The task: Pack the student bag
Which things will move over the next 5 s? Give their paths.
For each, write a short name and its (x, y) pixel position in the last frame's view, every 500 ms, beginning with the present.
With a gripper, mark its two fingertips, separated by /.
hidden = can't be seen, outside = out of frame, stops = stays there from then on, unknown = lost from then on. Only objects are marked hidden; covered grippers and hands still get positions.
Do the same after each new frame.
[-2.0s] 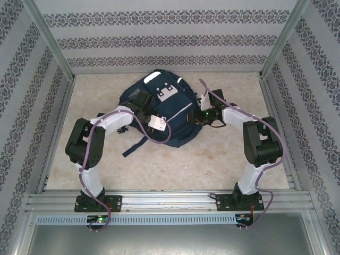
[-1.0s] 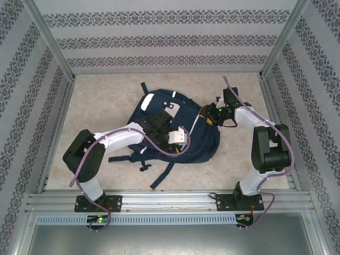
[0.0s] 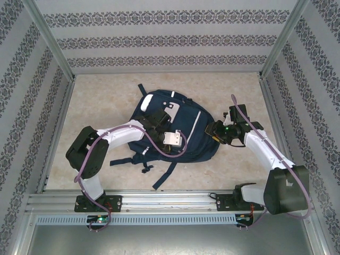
robot's left gripper: (170, 144)/(169, 149) (177, 148)/(177, 148) (180, 143)/(181, 150) (178, 139)/(177, 148) (179, 141)/(176, 152) (178, 141)/(176, 151) (180, 145)/(180, 145) (184, 142)/(184, 142) (185, 142)/(185, 142) (180, 139)/(179, 147) (182, 139)/(180, 149)
robot's right gripper: (207, 132)/(212, 136) (192, 148)/(198, 153) (189, 149)/(194, 153) (195, 147)/(199, 151) (196, 148)/(200, 152) (194, 148)/(199, 153) (192, 150)/(197, 156) (189, 145)/(194, 149) (195, 146)/(199, 148) (205, 149)/(207, 150) (201, 149)/(206, 152)

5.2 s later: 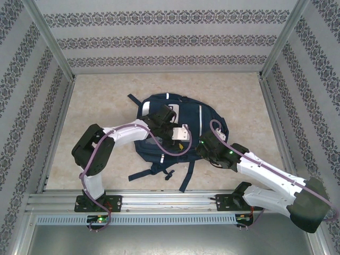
navy blue backpack: (180, 129) (180, 128) (181, 129) (181, 131) (179, 131) (172, 124) (181, 125) (180, 127) (177, 127) (174, 125) (168, 126)
robot's left gripper: (183, 137)/(182, 147) (186, 144)/(186, 144) (187, 144)/(187, 144) (187, 144)/(187, 144) (181, 143)/(181, 143) (166, 130)/(166, 134) (153, 119)/(161, 119) (153, 135)/(159, 131) (157, 136)/(157, 136) (150, 129)/(150, 129) (133, 128)/(142, 126)
robot's right gripper: (200, 149)/(206, 152) (197, 153)/(203, 157) (193, 146)/(201, 150) (198, 147)/(202, 149) (206, 147)/(206, 147) (183, 152)/(183, 152) (163, 148)/(163, 148) (159, 149)/(159, 149) (163, 152)/(163, 152) (187, 150)/(187, 150) (162, 154)/(162, 154)

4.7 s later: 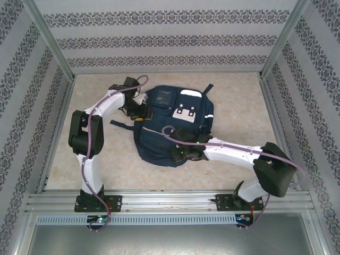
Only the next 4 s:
navy blue backpack: (173, 125) (165, 126) (159, 127) stops
robot's left gripper: (143, 120)/(150, 119) (128, 142)/(138, 137) (136, 139)/(142, 134) (138, 139)/(138, 139) (141, 137)/(141, 137) (126, 122)/(142, 121) (109, 124)/(127, 129) (104, 120)/(122, 122) (104, 119)/(121, 120)
robot's right gripper: (176, 154)/(176, 154) (157, 154)/(157, 154) (147, 155)/(147, 155) (154, 155)/(154, 155) (174, 144)/(176, 144) (187, 135)/(206, 132) (227, 123)/(246, 127) (221, 121)/(239, 122) (222, 116)/(240, 117)

